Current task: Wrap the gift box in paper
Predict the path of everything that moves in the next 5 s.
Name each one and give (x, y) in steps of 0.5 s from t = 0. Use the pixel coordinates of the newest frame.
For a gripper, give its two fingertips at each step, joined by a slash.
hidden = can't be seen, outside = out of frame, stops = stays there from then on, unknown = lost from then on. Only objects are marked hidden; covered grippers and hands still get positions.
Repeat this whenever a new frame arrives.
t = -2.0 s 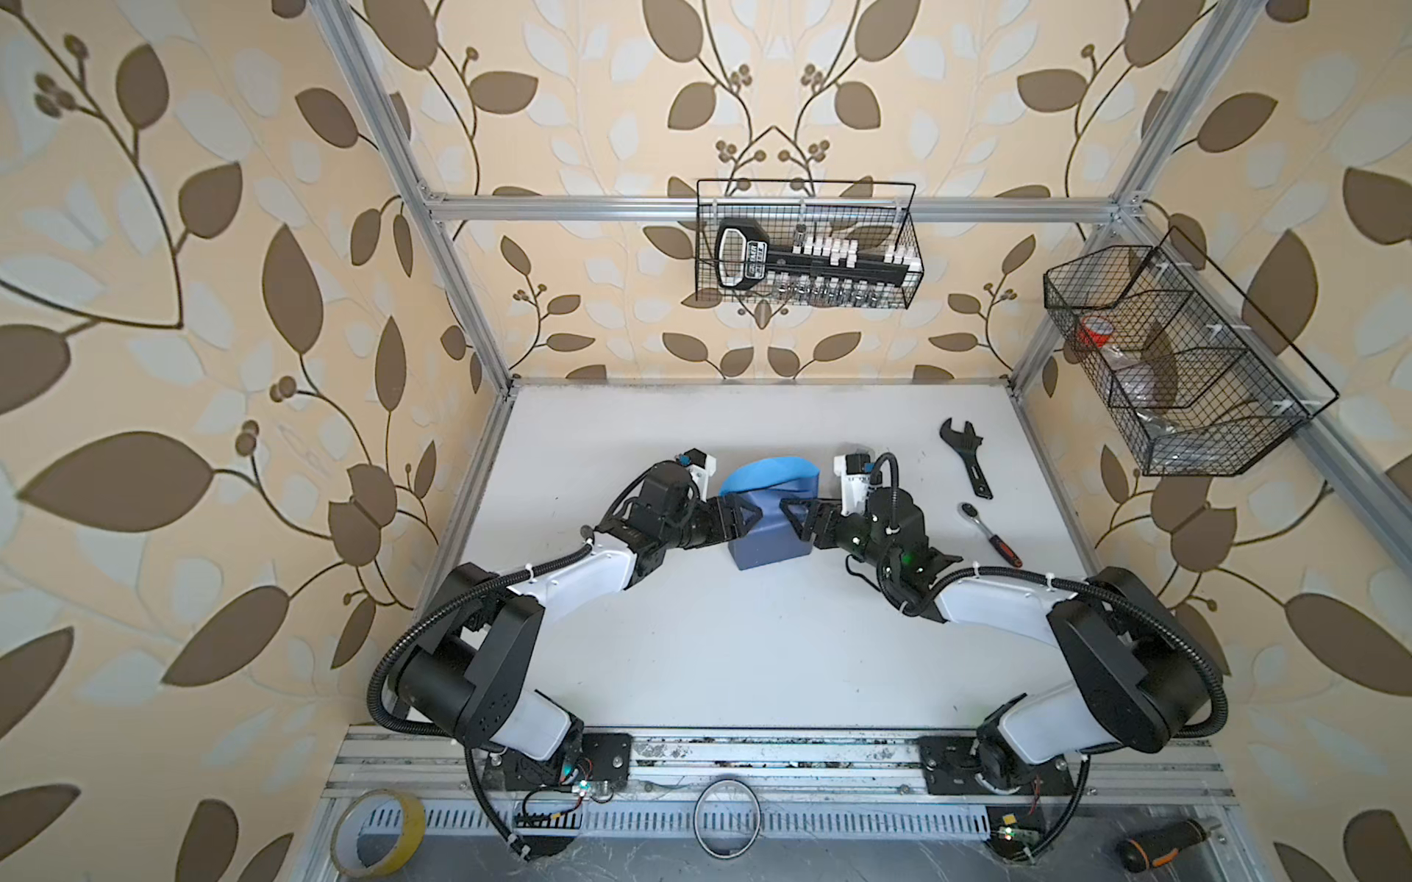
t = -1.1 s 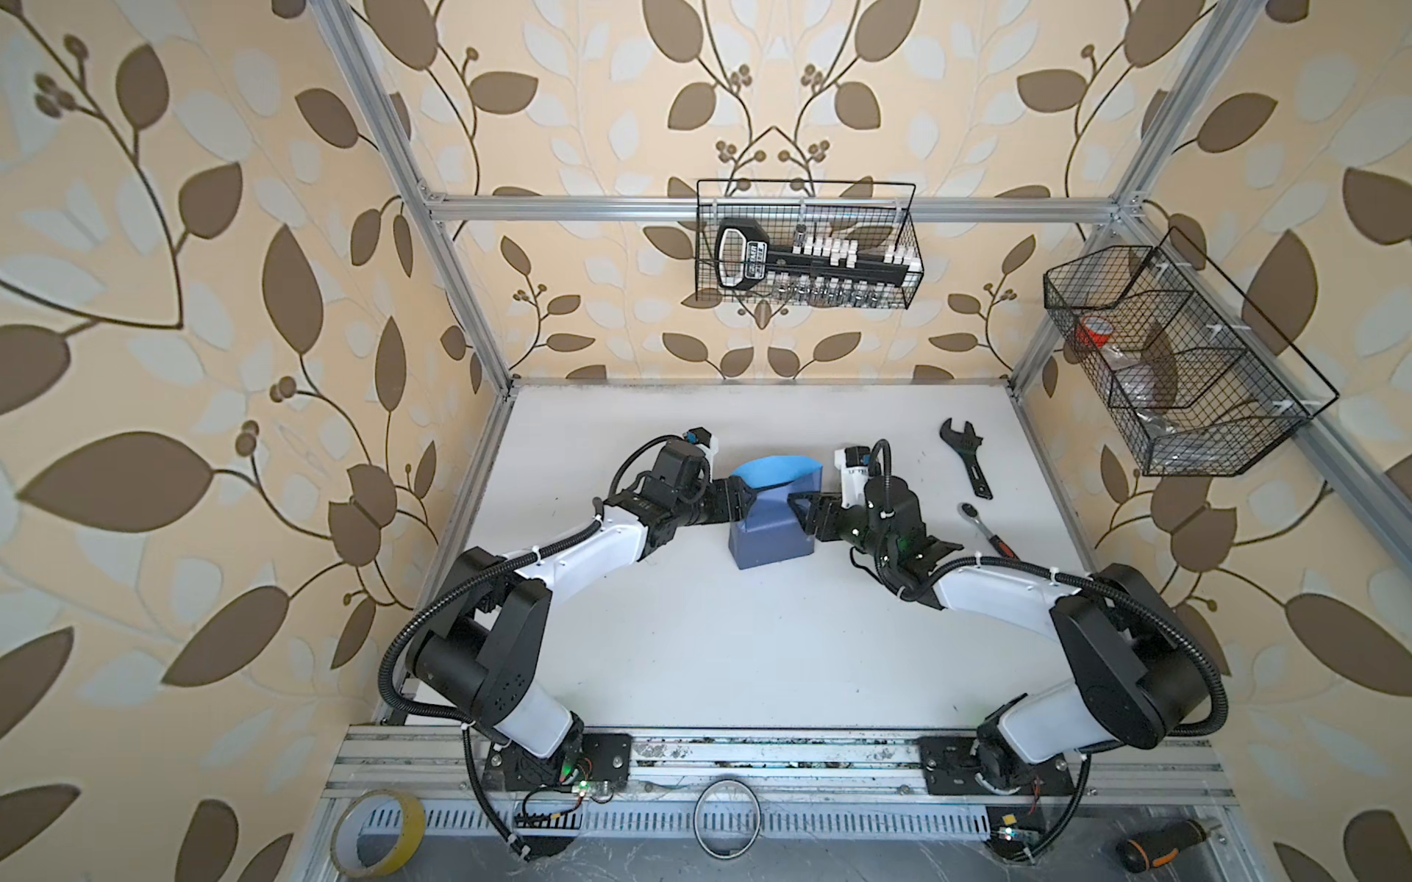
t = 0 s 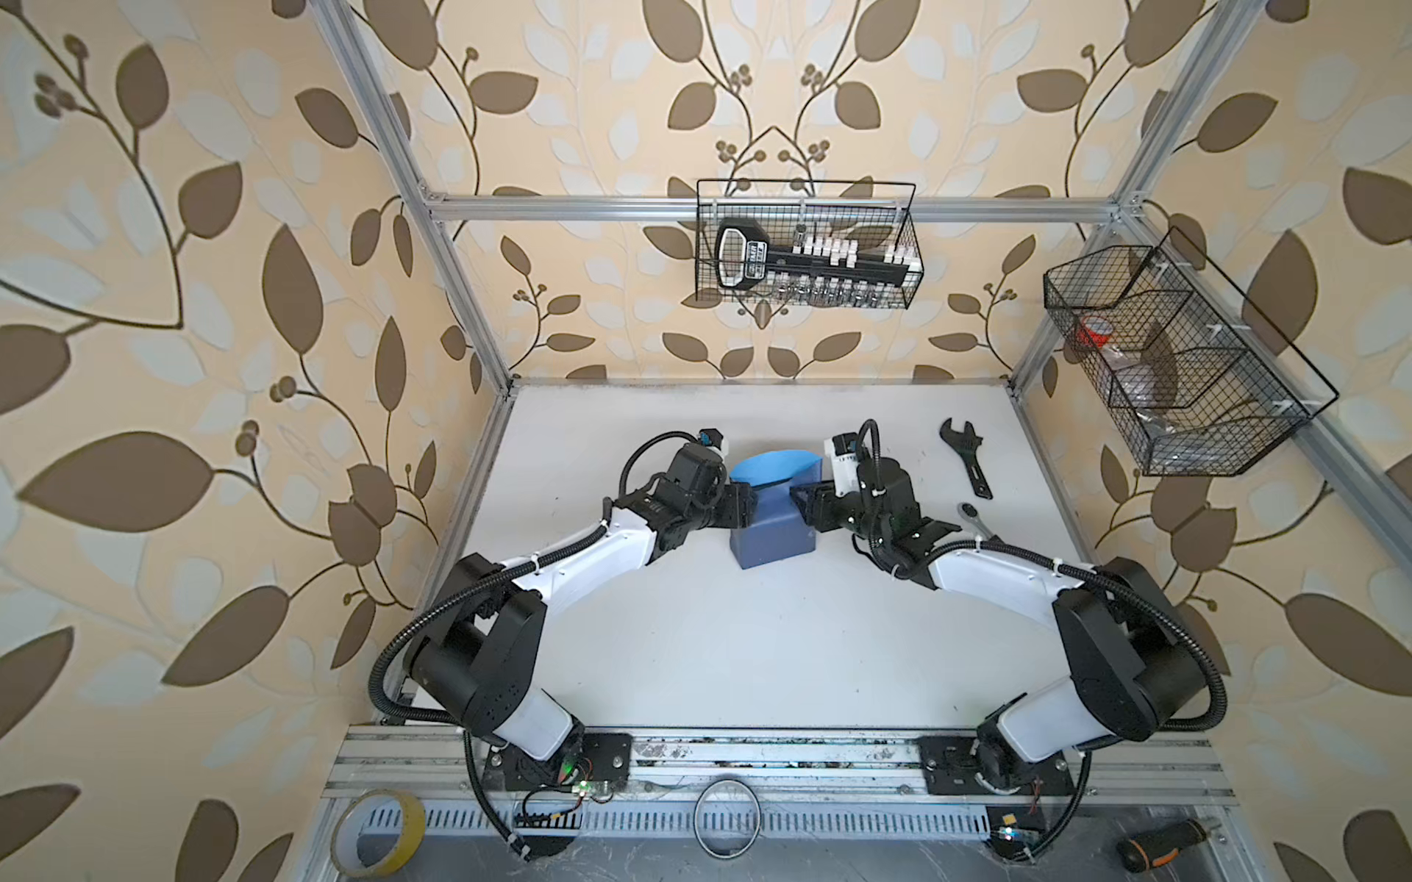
right gripper: (799, 507)/(790, 490) (797, 509)/(790, 492) (802, 509)/(794, 488) (808, 502)/(798, 478) (811, 509)/(804, 483) (812, 524)/(805, 496) (812, 525)/(805, 498) (812, 523)/(807, 497) (814, 514)/(806, 490) (823, 506)/(811, 484) (834, 507)/(823, 487)

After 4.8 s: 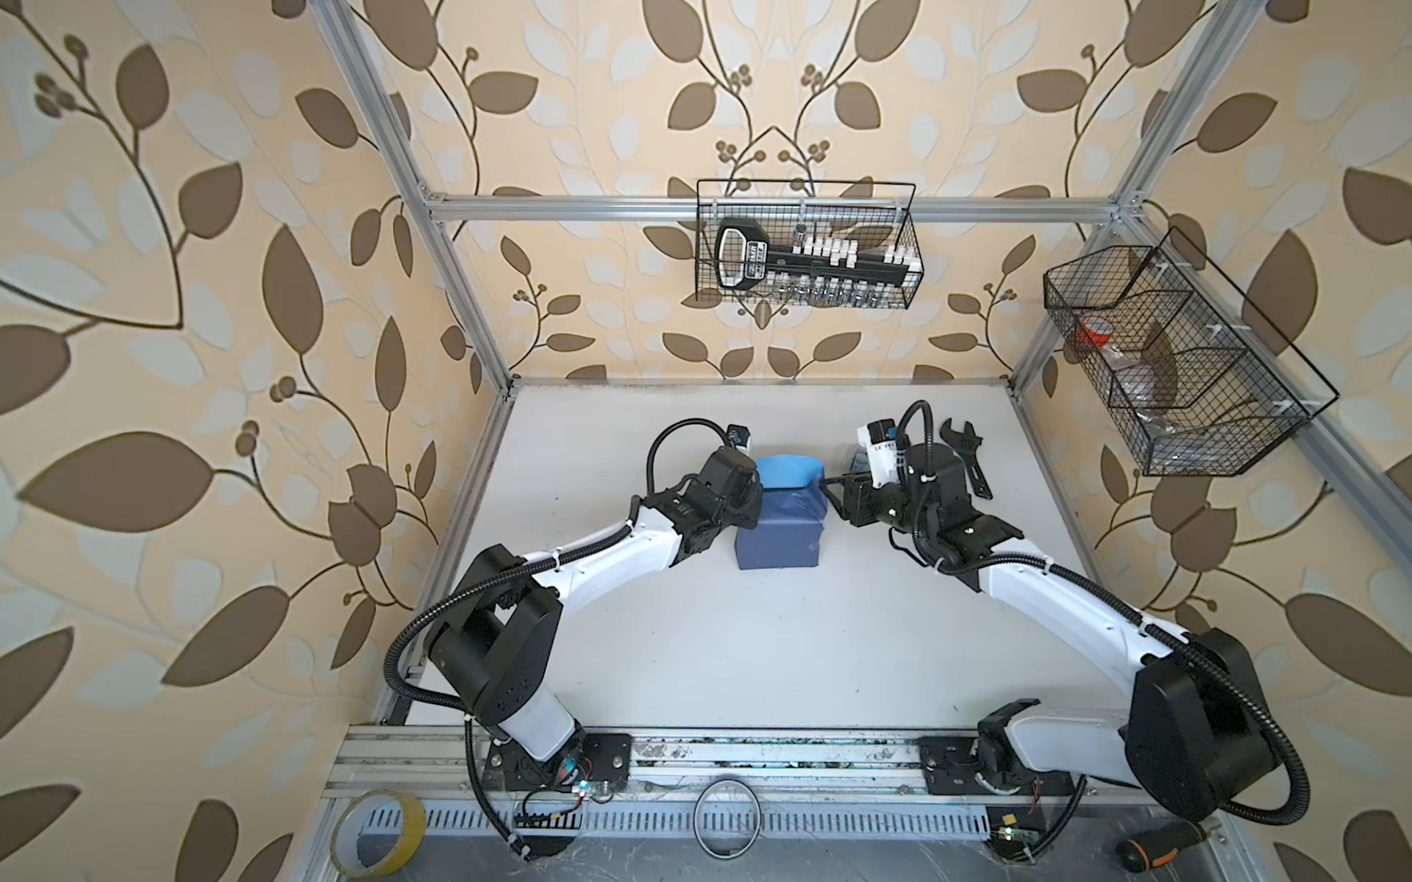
left gripper: (757, 523)/(761, 498) (757, 523)/(761, 498) (757, 523)/(761, 498) (757, 523)/(761, 498) (759, 523)/(763, 498) (733, 516)/(739, 489) (733, 511)/(737, 488) (745, 512)/(748, 493) (744, 513)/(747, 495) (726, 523)/(733, 498) (730, 524)/(734, 502)
right gripper: (834, 505)/(821, 483) (834, 509)/(827, 494) (816, 507)/(808, 494) stops

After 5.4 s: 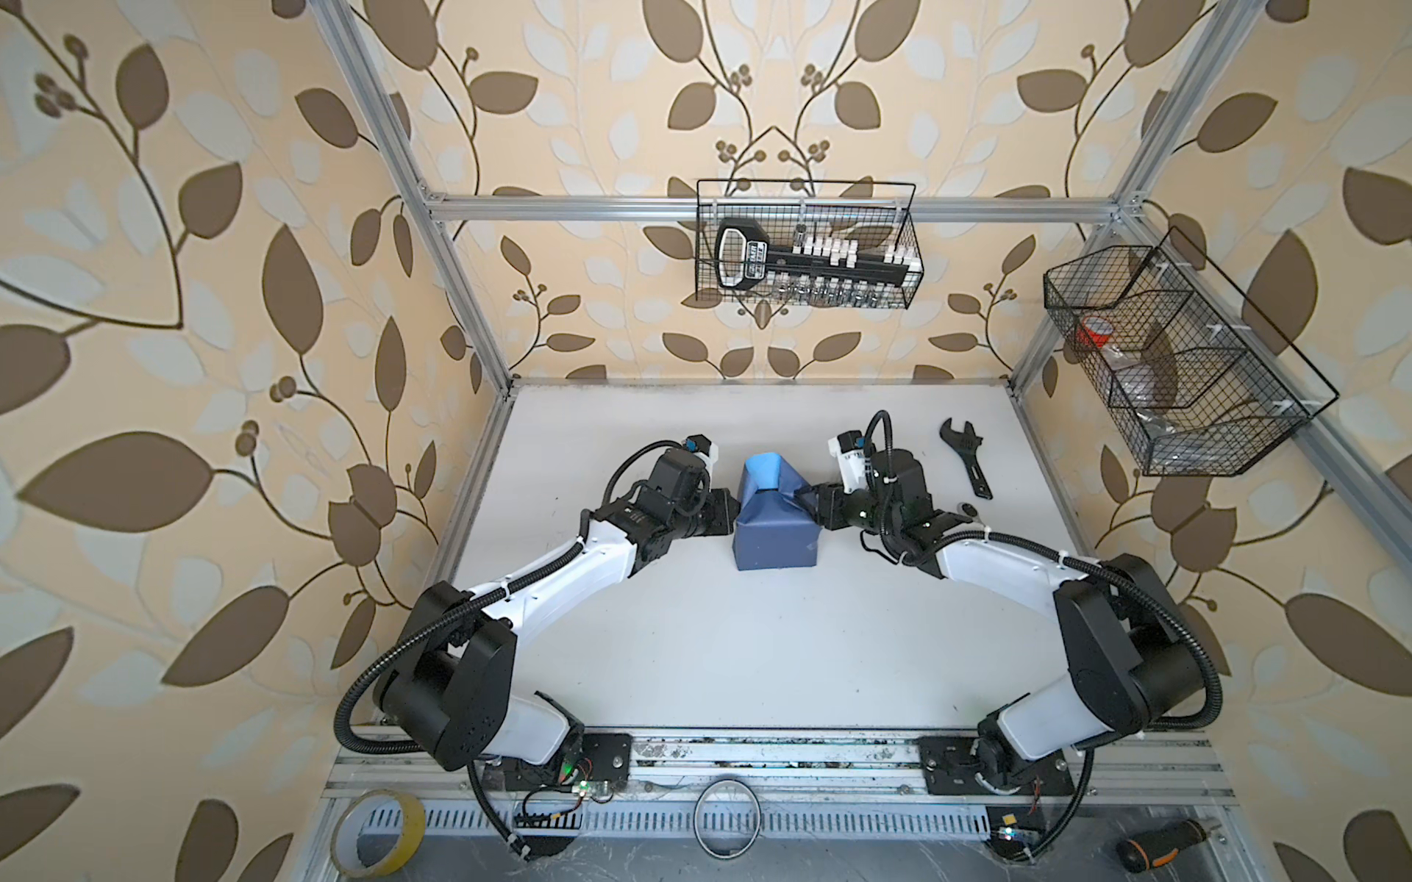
left gripper: (735, 525)/(739, 505) (744, 520)/(748, 503) (757, 514)/(761, 498) (758, 512)/(766, 497) (759, 510)/(770, 496) (758, 507)/(773, 494) (757, 502)/(774, 491) (753, 506)/(773, 494) (744, 514)/(768, 501) stops

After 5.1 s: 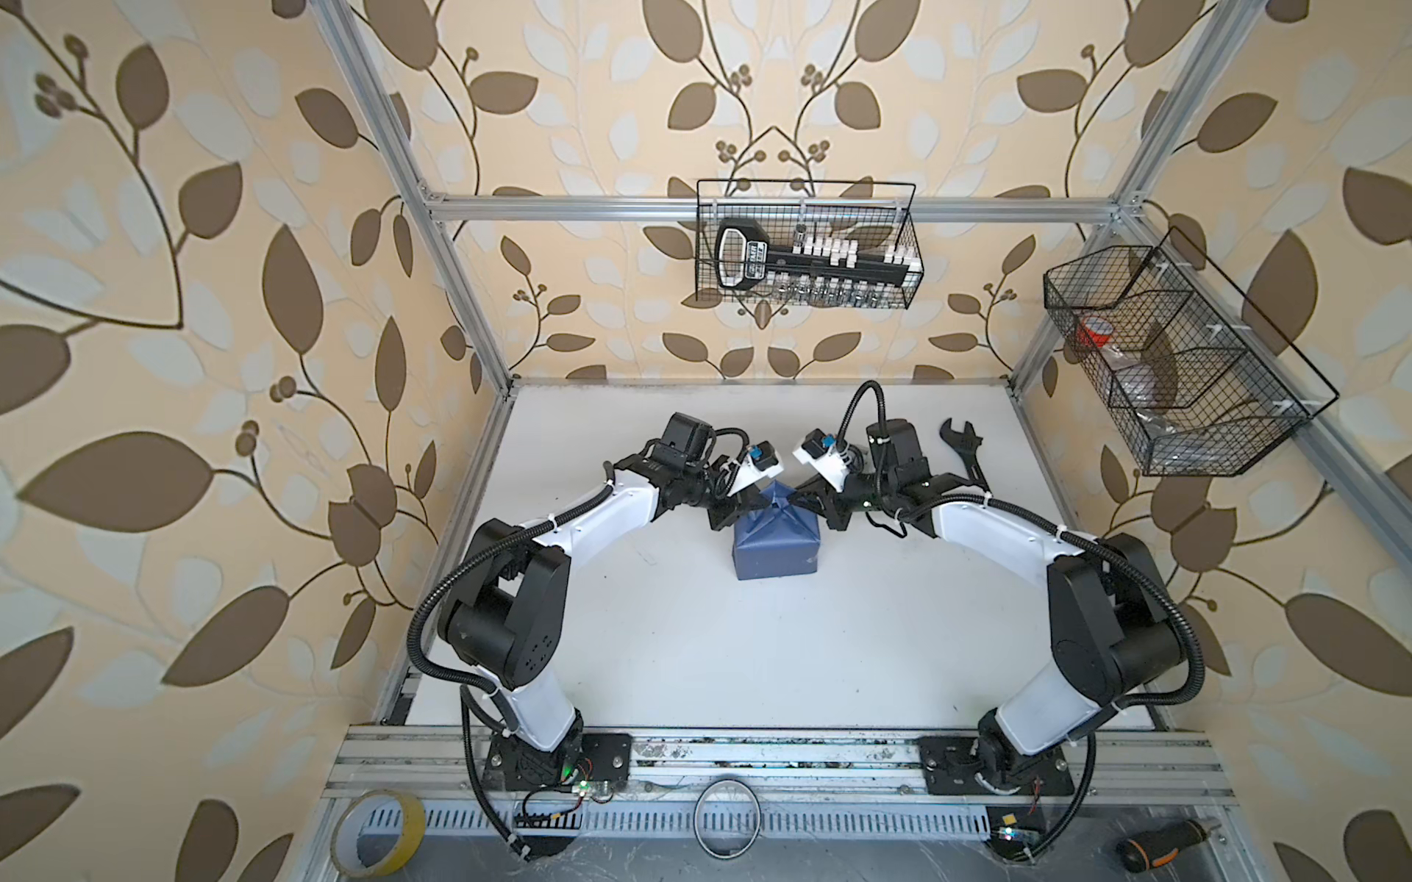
left gripper: (744, 516)/(768, 503) (744, 514)/(770, 501) (746, 511)/(773, 498) (749, 508)/(775, 495) (750, 506)/(777, 494) (754, 514)/(779, 502) (757, 524)/(781, 510) (758, 529)/(782, 517) (759, 534)/(783, 525) stops

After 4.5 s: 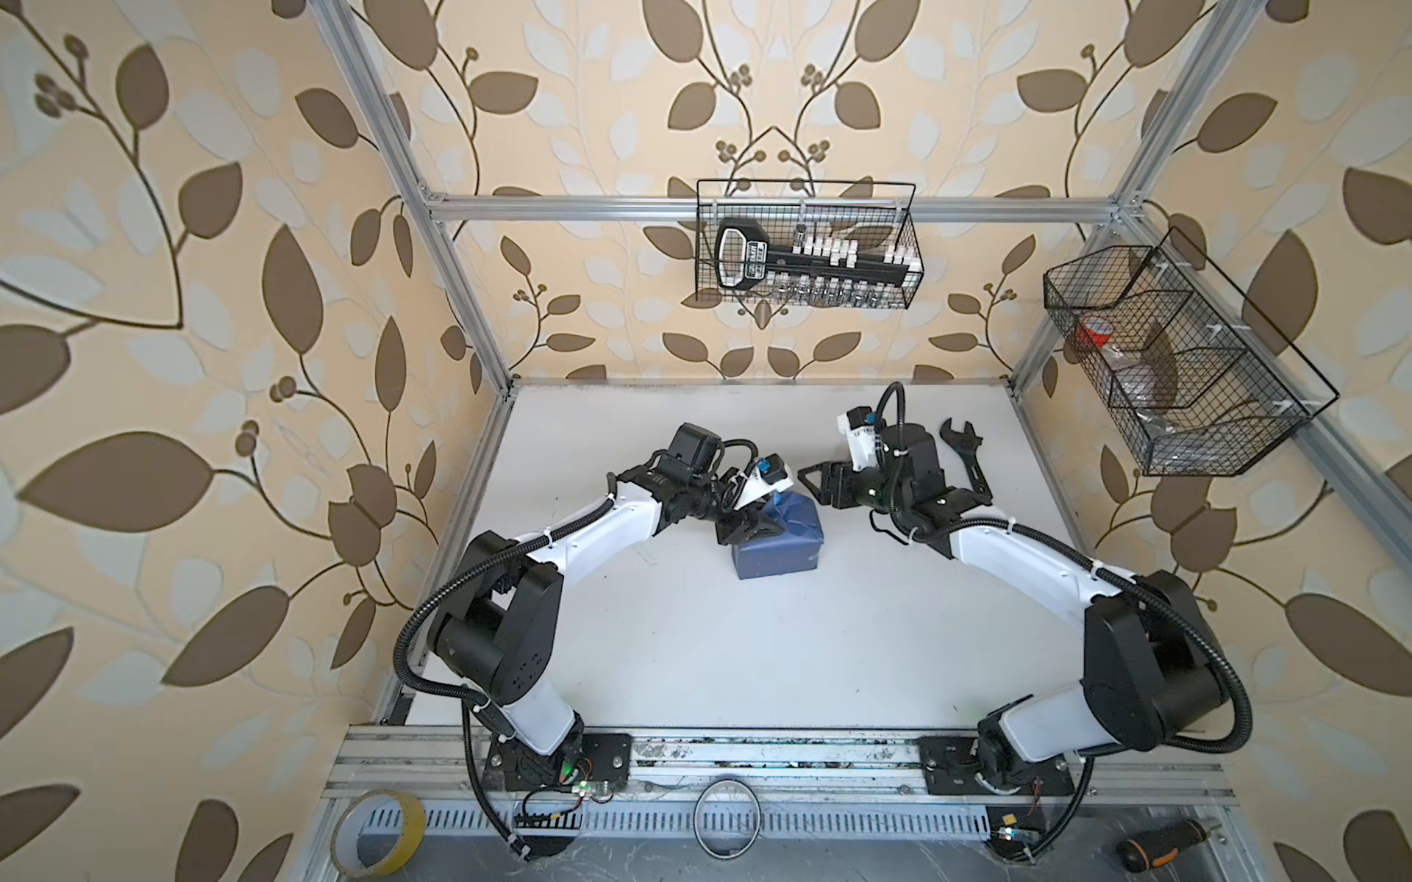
left gripper: (759, 536)/(783, 529) (759, 538)/(783, 531) (761, 546)/(788, 541) (764, 556)/(794, 550) (763, 565)/(794, 561) (759, 564)/(788, 557) (755, 550)/(772, 528) (764, 542)/(775, 522) stops
right gripper: (808, 490)/(799, 472) (797, 492)/(790, 476) (799, 506)/(792, 491) (799, 515)/(792, 501) (798, 518)/(792, 505) (797, 521)/(790, 507) (799, 531)/(790, 514) (797, 531)/(790, 515) (795, 531)/(787, 517) (794, 537)/(785, 522) (817, 520)/(808, 506)

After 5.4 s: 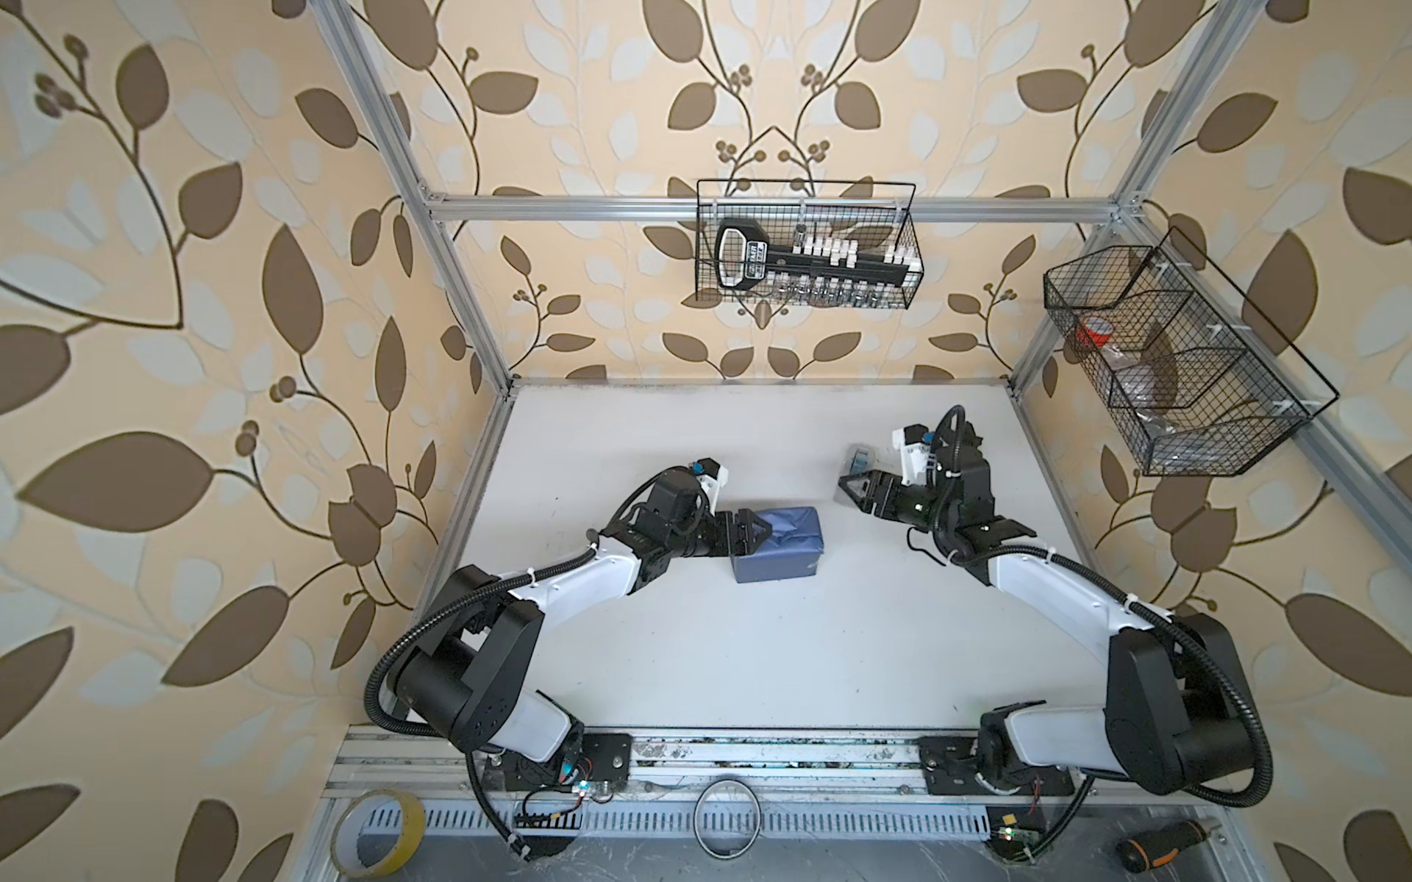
right gripper: (847, 494)/(838, 481) (858, 478)/(854, 467) (854, 483)/(849, 474) (854, 483)/(849, 474) (852, 481)/(849, 474) (849, 478)/(849, 474) (849, 476)/(849, 472) (845, 481)/(845, 476) (844, 493)/(844, 489) (844, 505)/(844, 501) (849, 514)/(849, 509)

